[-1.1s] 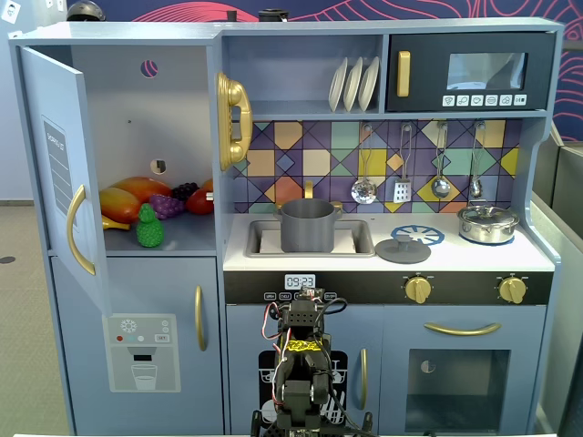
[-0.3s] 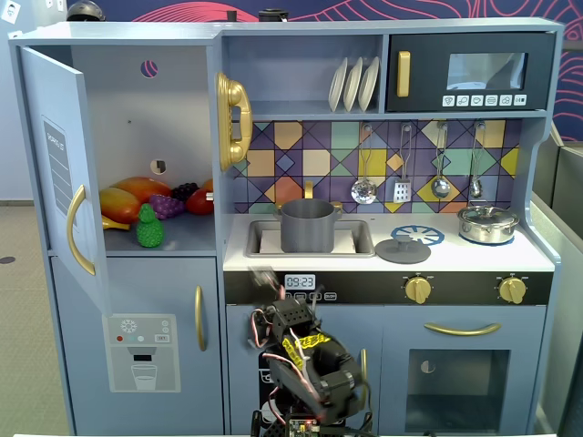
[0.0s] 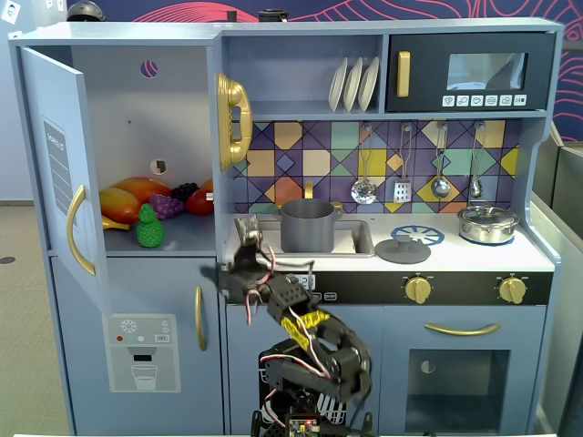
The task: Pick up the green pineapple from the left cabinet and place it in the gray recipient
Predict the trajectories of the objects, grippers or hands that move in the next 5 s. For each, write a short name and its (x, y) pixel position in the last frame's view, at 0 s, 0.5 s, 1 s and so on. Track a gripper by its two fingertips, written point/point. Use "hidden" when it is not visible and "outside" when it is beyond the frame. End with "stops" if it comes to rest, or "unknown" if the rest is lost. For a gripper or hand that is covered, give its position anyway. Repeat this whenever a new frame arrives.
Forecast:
green toy pineapple: (149, 227) (149, 227) (149, 227) (149, 227) (149, 227) (148, 226) (158, 200) (177, 157) (270, 137) hidden hidden
black robot gripper: (201, 270)/(216, 266) (167, 246)/(204, 237) (148, 243)/(189, 229) (138, 242)/(180, 226) (128, 239)/(169, 224) (126, 235)/(159, 224) (139, 207)/(169, 198) (159, 162)/(190, 152) (261, 149)/(292, 145) (293, 182)/(320, 181) (293, 195)/(323, 195)

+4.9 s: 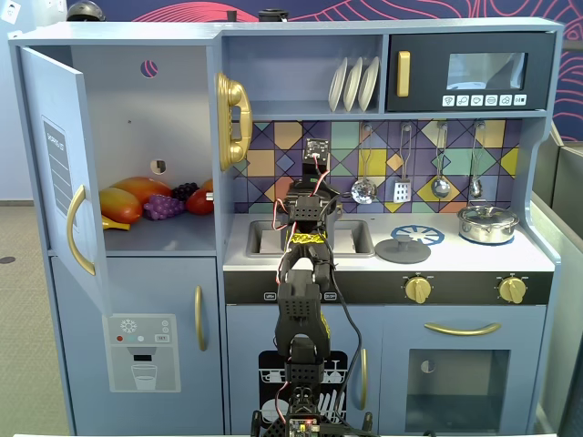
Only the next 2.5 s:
black robot gripper: (293, 194)/(322, 194) (291, 199)/(329, 198) (295, 276)/(322, 275) (297, 318)/(316, 317) (296, 335)/(309, 335) (296, 350)/(303, 350)

